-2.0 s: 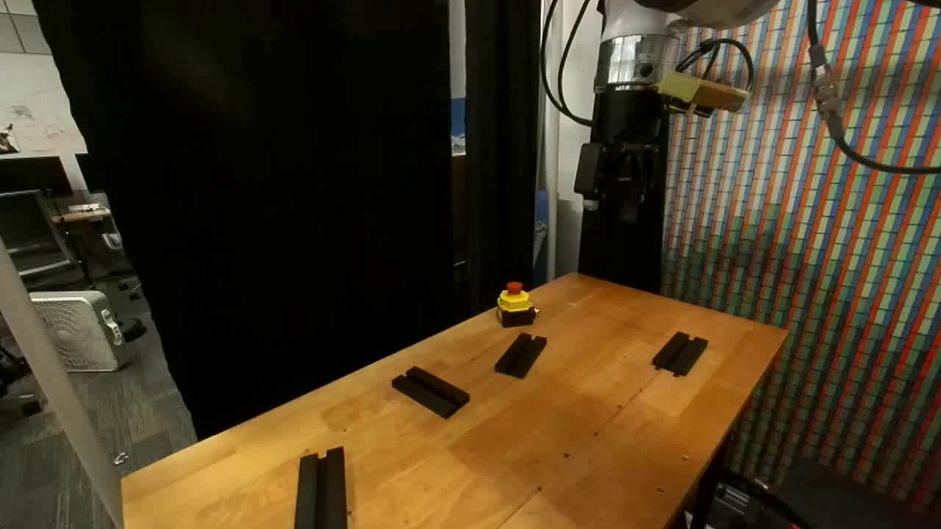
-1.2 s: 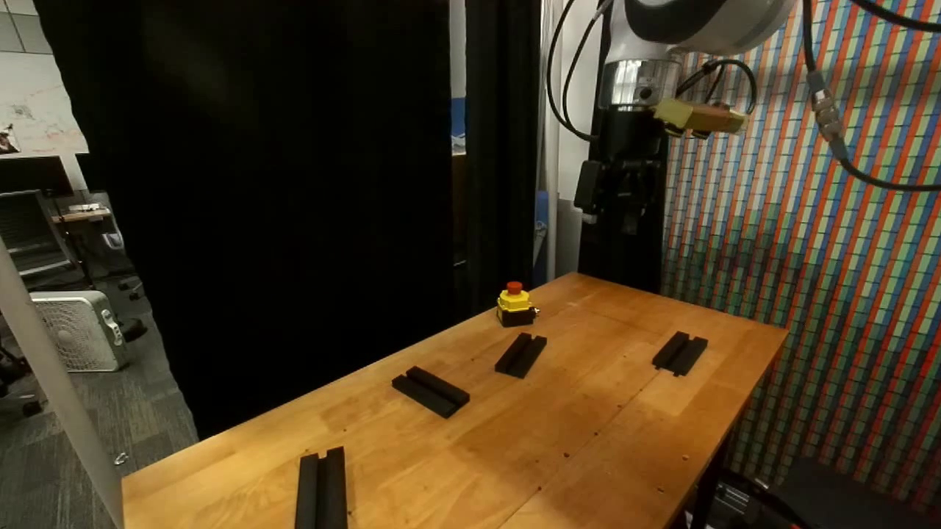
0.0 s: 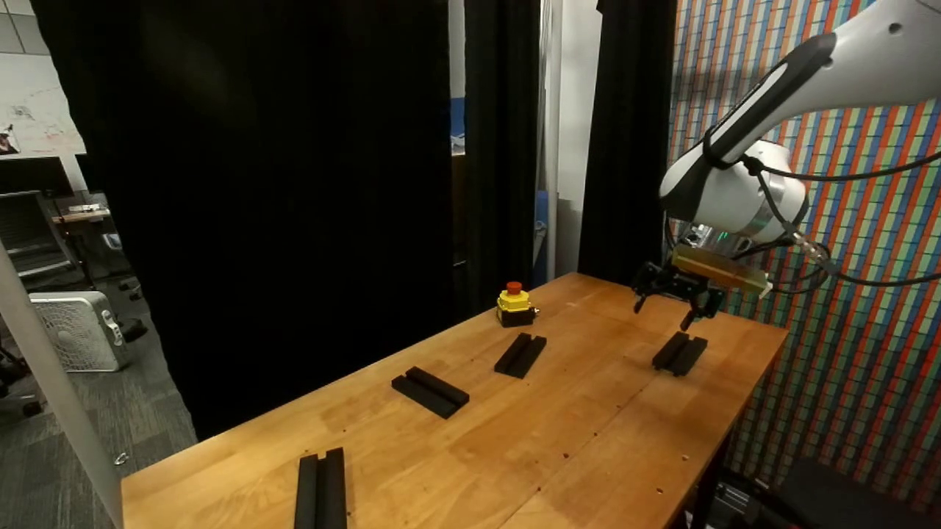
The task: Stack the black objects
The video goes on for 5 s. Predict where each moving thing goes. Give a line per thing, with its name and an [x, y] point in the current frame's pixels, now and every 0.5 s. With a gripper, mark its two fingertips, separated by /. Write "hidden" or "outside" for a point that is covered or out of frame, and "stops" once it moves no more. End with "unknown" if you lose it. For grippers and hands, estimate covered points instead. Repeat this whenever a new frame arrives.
black grooved block: [679, 353] [679, 353] [679, 353] [679, 353] [679, 353] [679, 353] [657, 355] [627, 357] [599, 356] [573, 342] [548, 335]
gripper: [682, 328]/[638, 313] [685, 342]/[643, 324] [695, 347]/[653, 329] [700, 351]/[657, 335] [706, 360]/[662, 346] [705, 365]/[663, 351] [681, 360]/[650, 350] [644, 365]/[612, 356] [614, 363]/[583, 356] [590, 346]/[560, 341] [565, 341]/[536, 336]

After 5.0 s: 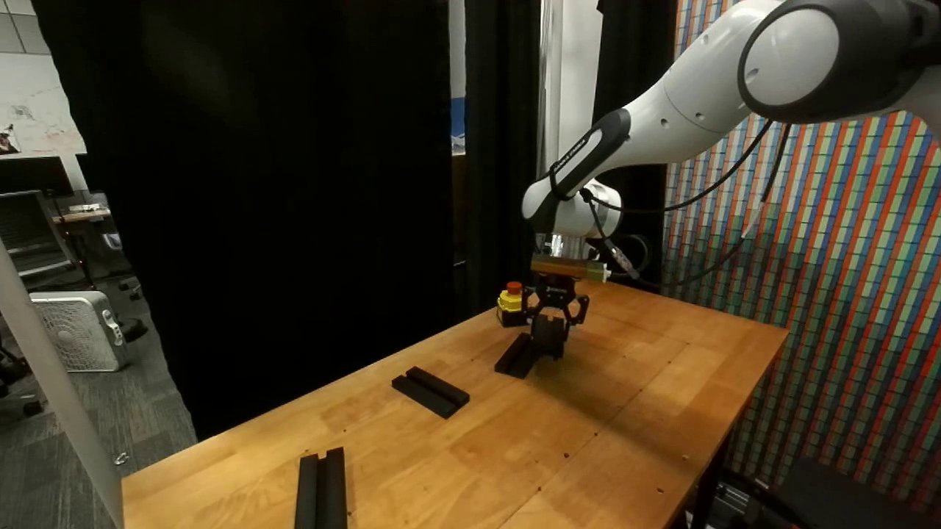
black grooved block: [548, 335] [534, 340] [523, 344] stops
gripper: [565, 341]/[536, 336] [551, 348]/[523, 341] [541, 351]/[513, 343] [538, 351]/[511, 343] [538, 354]/[511, 346] [535, 356]/[508, 348] [540, 361]/[503, 350] [542, 349]/[504, 344] [534, 353]/[496, 349] [552, 333]/[514, 330] [548, 339]/[509, 335]

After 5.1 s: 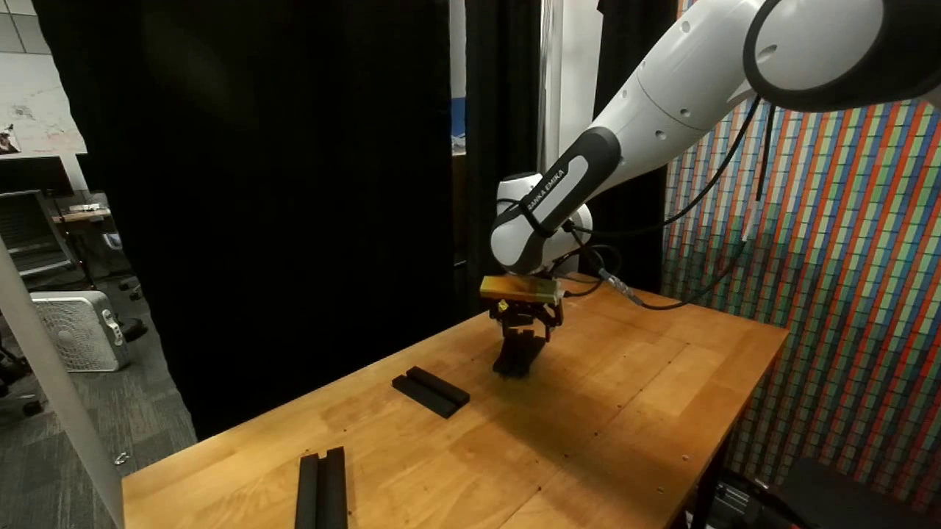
gripper: [548, 339]/[508, 335] [548, 344]/[509, 340] [542, 346]/[502, 342] [542, 348]/[502, 343] [544, 353]/[504, 350] [537, 349]/[498, 346] [537, 355]/[498, 353] [539, 358]/[500, 356] [539, 357]/[510, 355] stops

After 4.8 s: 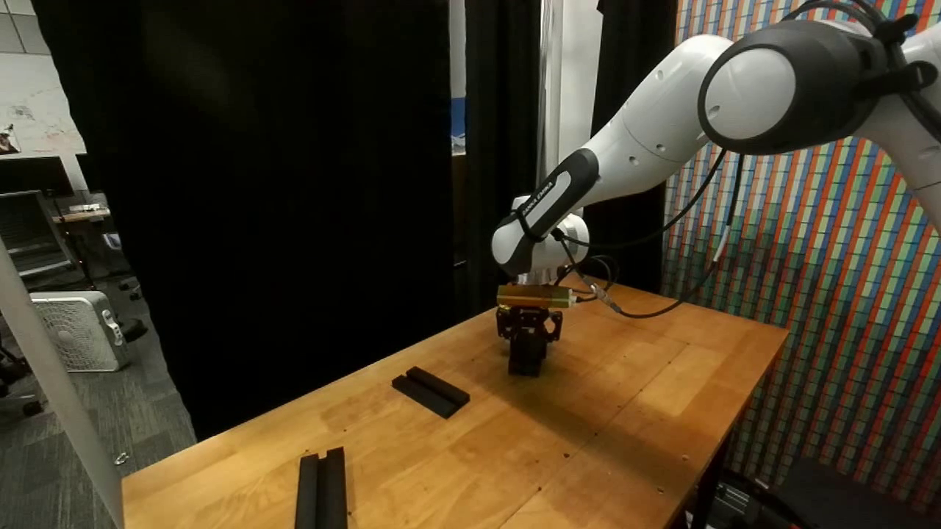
black grooved block: [526, 350] [520, 357] [486, 362] [461, 367] [449, 372] [442, 376] [435, 380] stops
black grooved block: [526, 356] [521, 362] [487, 368] [461, 373] [449, 378] [442, 381] [435, 385] stops
gripper: [544, 356]/[516, 354] [536, 359]/[507, 362] [497, 361]/[468, 368] [469, 365]/[442, 378] [456, 367]/[432, 383] [448, 373]/[425, 389] [442, 375]/[419, 392] [439, 377]/[417, 393] [439, 377]/[418, 395] [444, 375]/[416, 399] [447, 371]/[419, 396]

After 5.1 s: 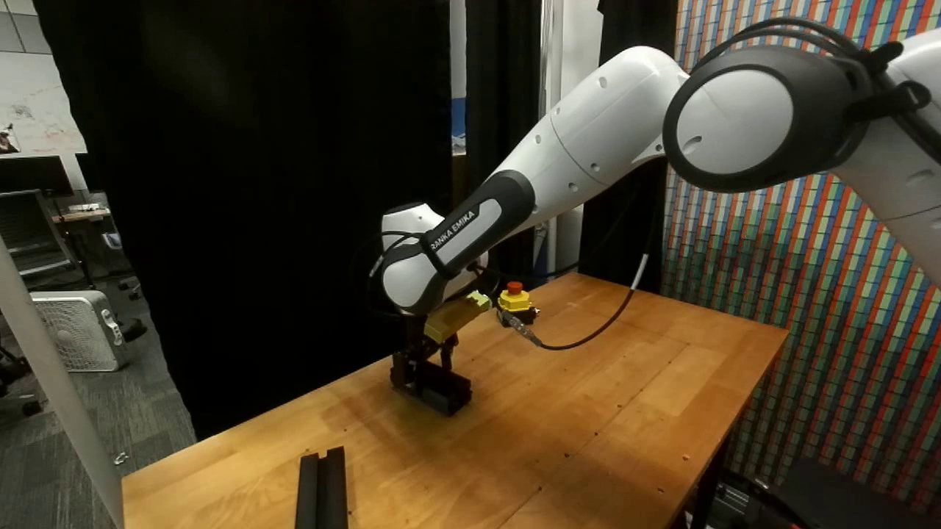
gripper: [447, 369]/[419, 393] [444, 349]/[410, 372] [417, 355]/[374, 377] [364, 396]/[308, 414] [327, 444]/[263, 460] [312, 447]/[247, 460] [311, 443]/[246, 457] [321, 444]/[259, 456] [348, 451]/[289, 462] [380, 450]/[322, 462] [369, 440]/[307, 455]

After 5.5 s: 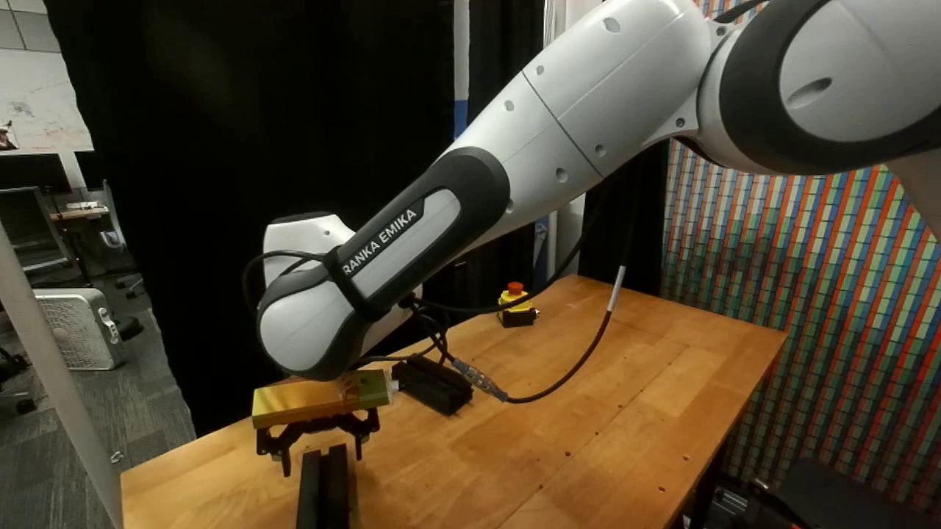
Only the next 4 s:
black grooved block: [321, 492] [321, 492] [321, 492] [321, 492] [319, 493] [317, 493] [317, 490] [329, 481] [341, 482]
gripper: [357, 454]/[292, 469] [373, 460]/[311, 477] [368, 470]/[305, 489] [356, 470]/[291, 489] [346, 477]/[281, 496] [334, 484]/[280, 500] [343, 475]/[297, 488] [358, 457]/[315, 461] [378, 468]/[333, 465]

